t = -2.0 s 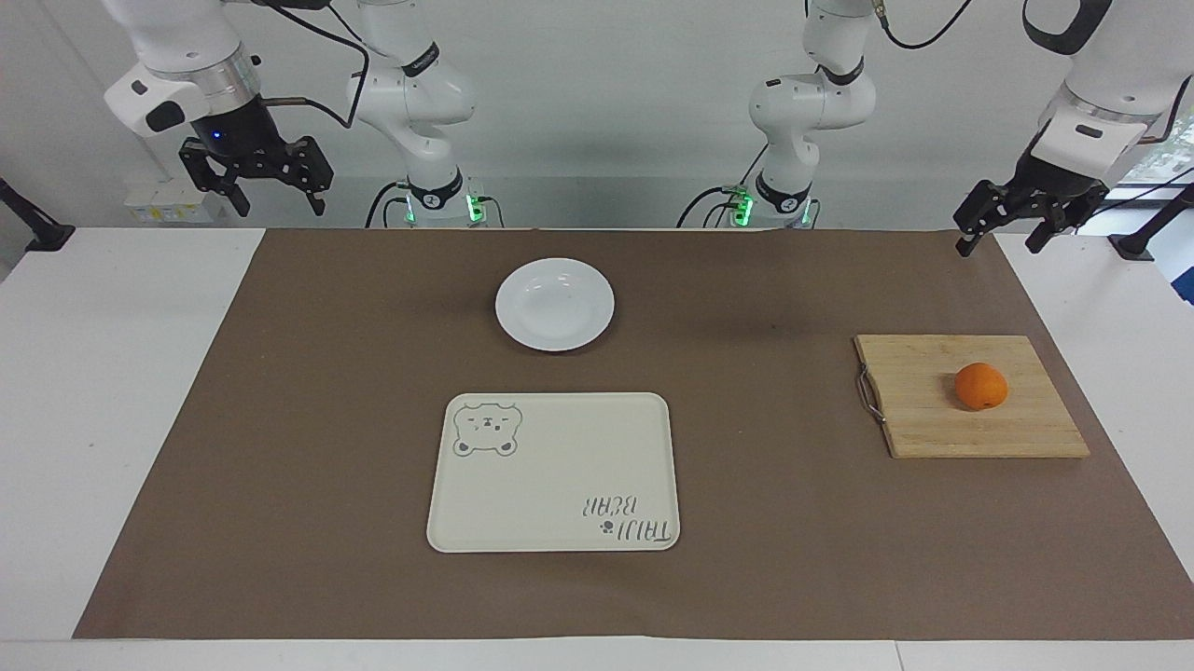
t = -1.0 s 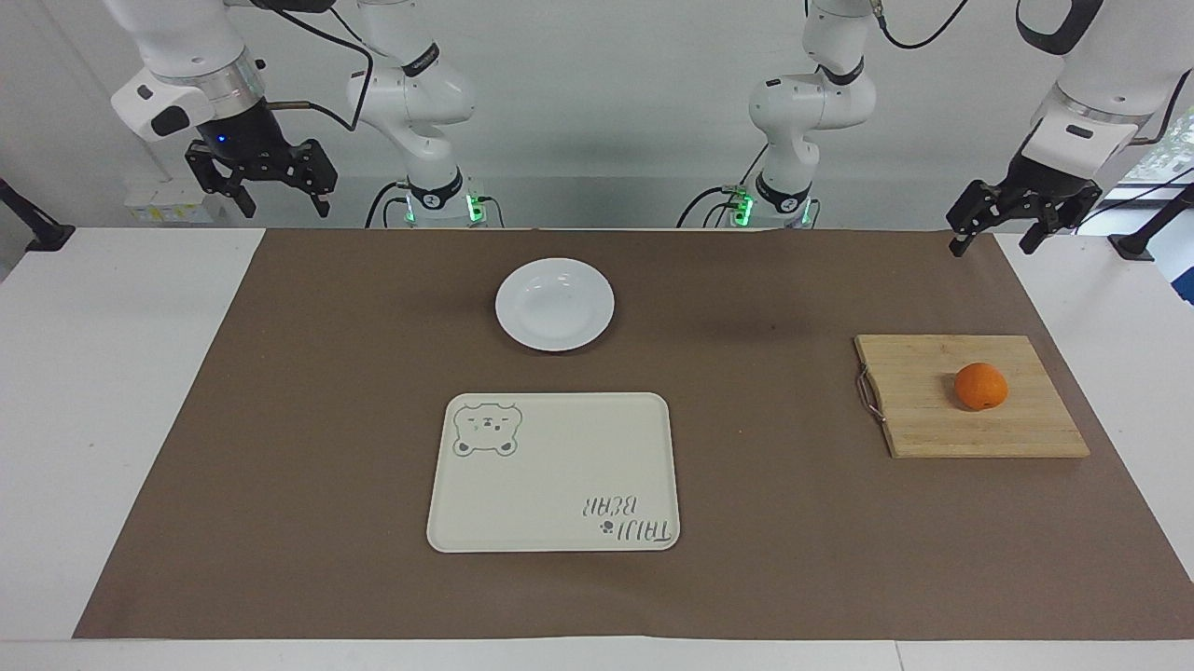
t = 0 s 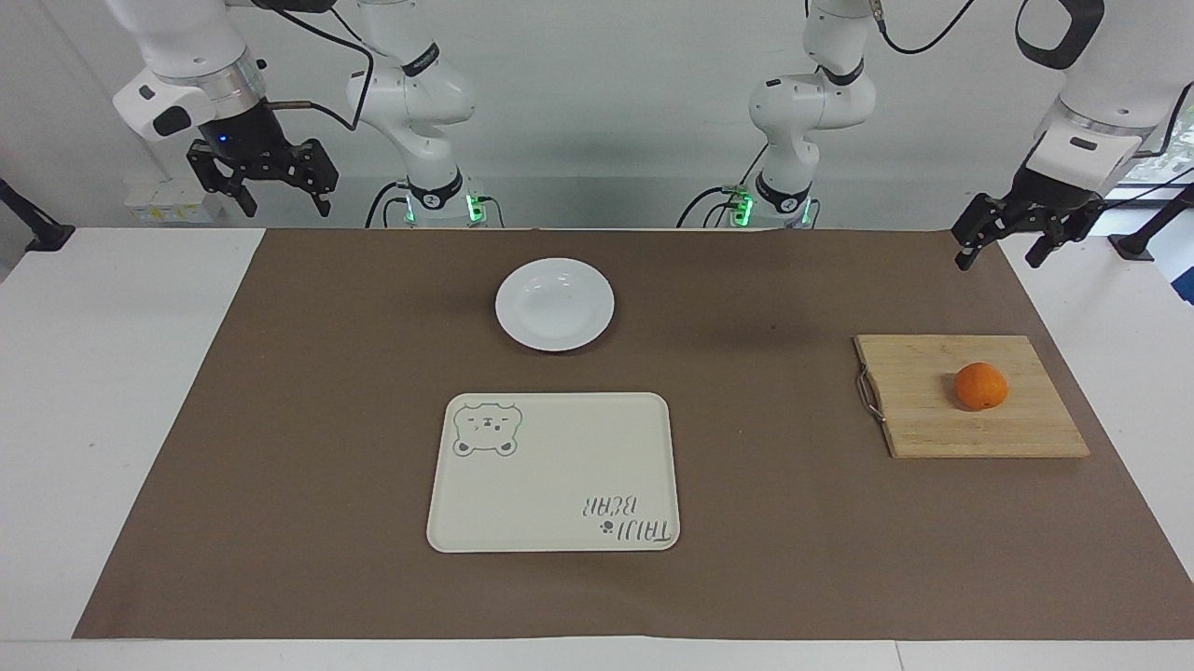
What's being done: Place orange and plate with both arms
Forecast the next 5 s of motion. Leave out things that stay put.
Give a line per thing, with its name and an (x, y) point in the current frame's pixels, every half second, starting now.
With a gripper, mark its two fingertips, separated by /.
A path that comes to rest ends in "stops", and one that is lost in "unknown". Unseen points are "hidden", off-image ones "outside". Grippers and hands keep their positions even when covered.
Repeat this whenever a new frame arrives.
orange: (981, 386) (981, 386) (981, 386) (981, 386) (981, 386) (985, 386) (965, 371) (817, 351) (680, 322) (602, 301) (570, 300)
robot's left gripper: (967, 267)/(1033, 264) (981, 307)/(1046, 307) (986, 353)/(1047, 358) (969, 387)/(1025, 394) (958, 388)/(1011, 394) (962, 398)/(1005, 402) (938, 380)/(984, 386) (794, 363)/(839, 369) (653, 330)/(694, 339) (565, 302)/(602, 315) (540, 301)/(575, 314)

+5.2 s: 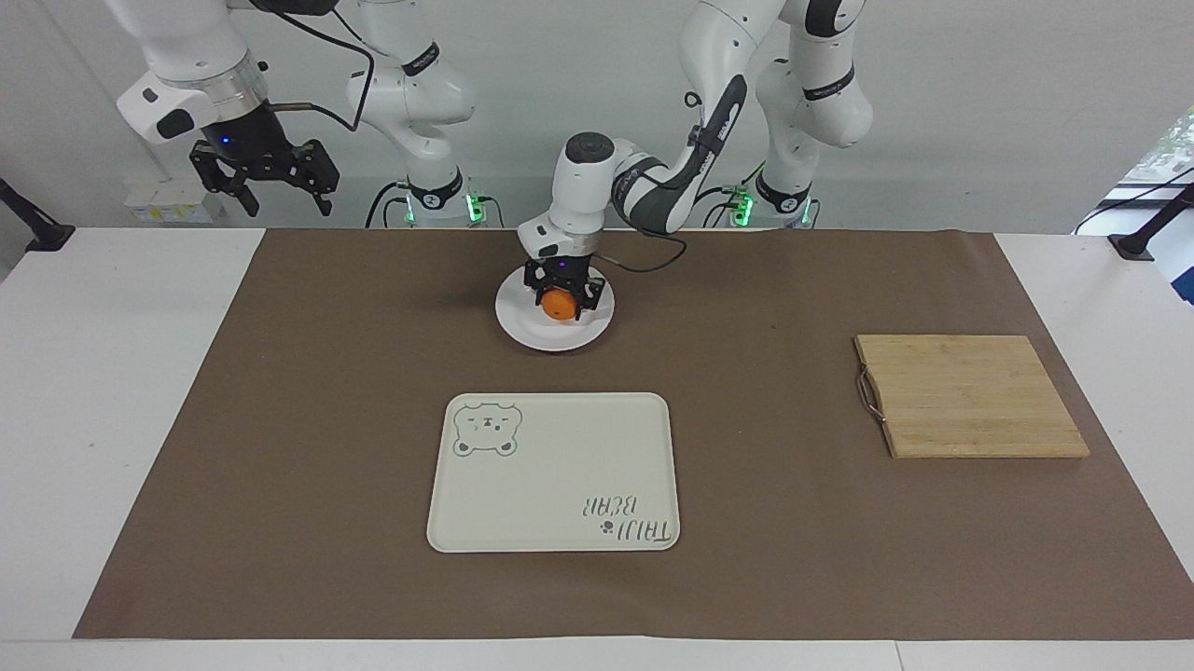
robot's left gripper: (538, 306)/(573, 319) (537, 303)/(581, 318) (605, 298)/(657, 308) (800, 343)/(860, 347) (936, 275)/(1006, 278) (947, 238)/(1018, 242) (941, 234)/(1010, 237) stops
robot's right gripper: (257, 210)/(324, 210) (257, 210)/(325, 210) (296, 215)/(355, 209) (378, 275)/(425, 258) (414, 293)/(453, 271) (444, 304)/(480, 280) (470, 304)/(504, 281) (483, 310)/(513, 288) (493, 306)/(520, 284) (500, 304)/(520, 288) (512, 297)/(515, 295)

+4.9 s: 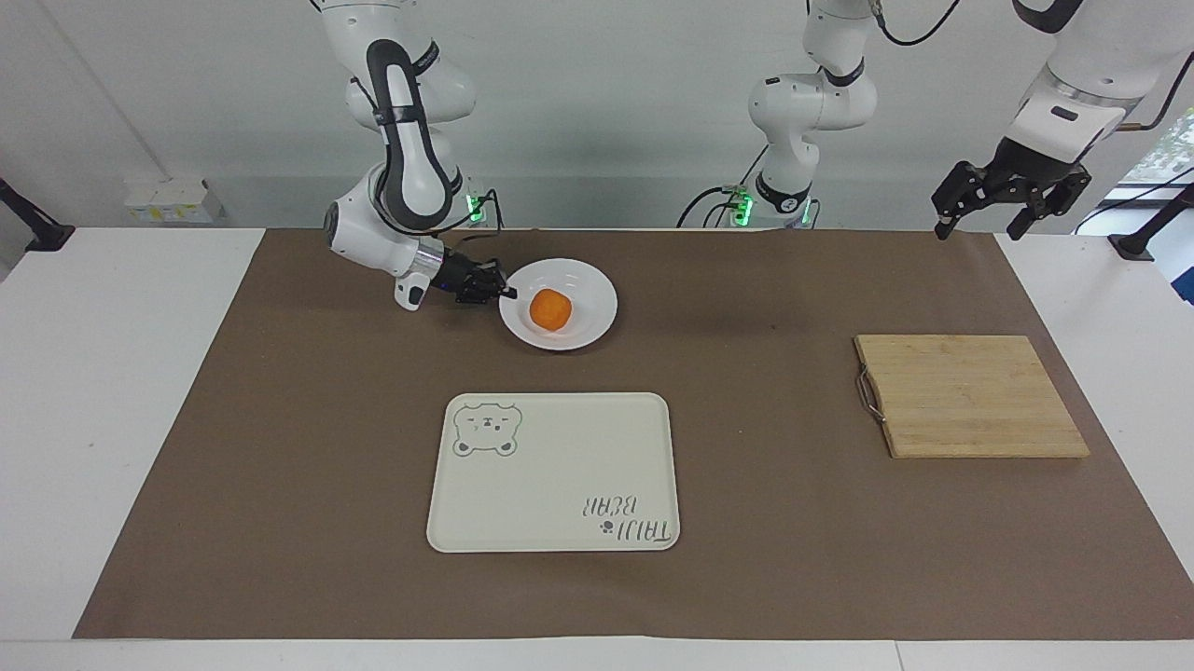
orange: (550, 309) (588, 311) (603, 324) (608, 362) (606, 375) (582, 490) (580, 492) (580, 483) stops
white plate: (558, 304) (565, 304) (582, 313) (588, 347) (586, 358) (563, 468) (560, 470) (559, 463) stops
robot's right gripper: (510, 298)/(515, 295) (518, 293)/(520, 292) (532, 300)/(533, 299) (535, 329)/(537, 328) (514, 388)/(515, 387) (511, 438)/(512, 438) (506, 440)/(508, 440) (507, 434)/(508, 433) (495, 434)/(506, 432) (417, 427)/(460, 417) (349, 377)/(404, 376)

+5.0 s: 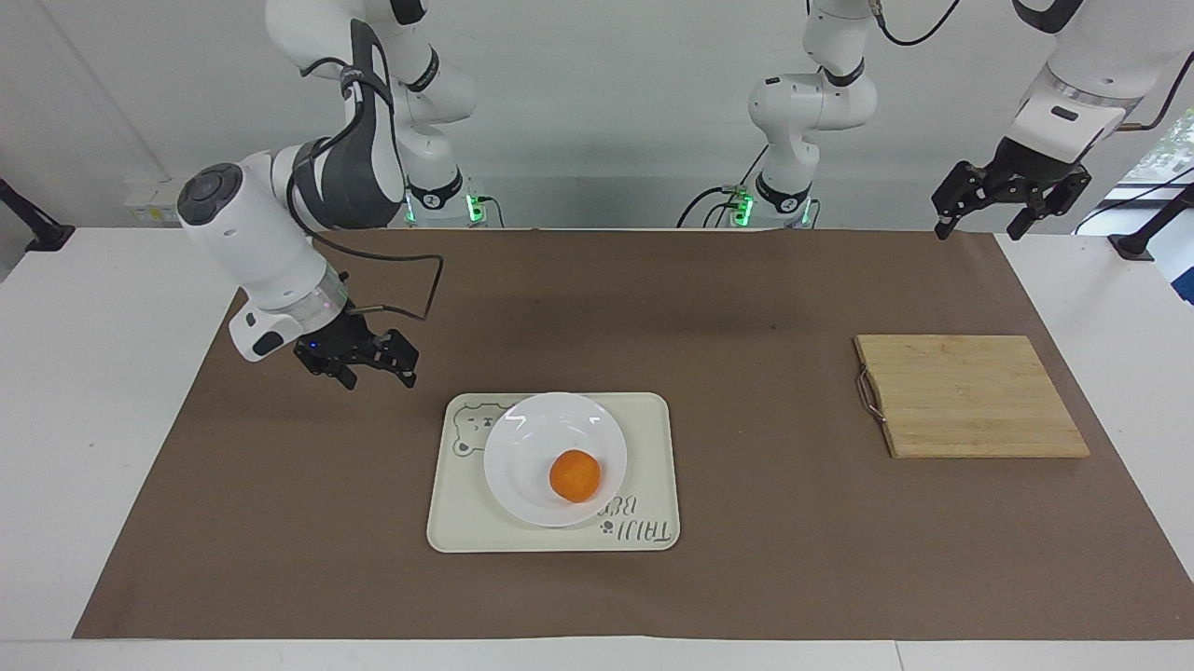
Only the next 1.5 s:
robot's right gripper: (349, 377)/(404, 376) (284, 301)/(345, 306) (271, 227)/(336, 230) (256, 212)/(324, 214)

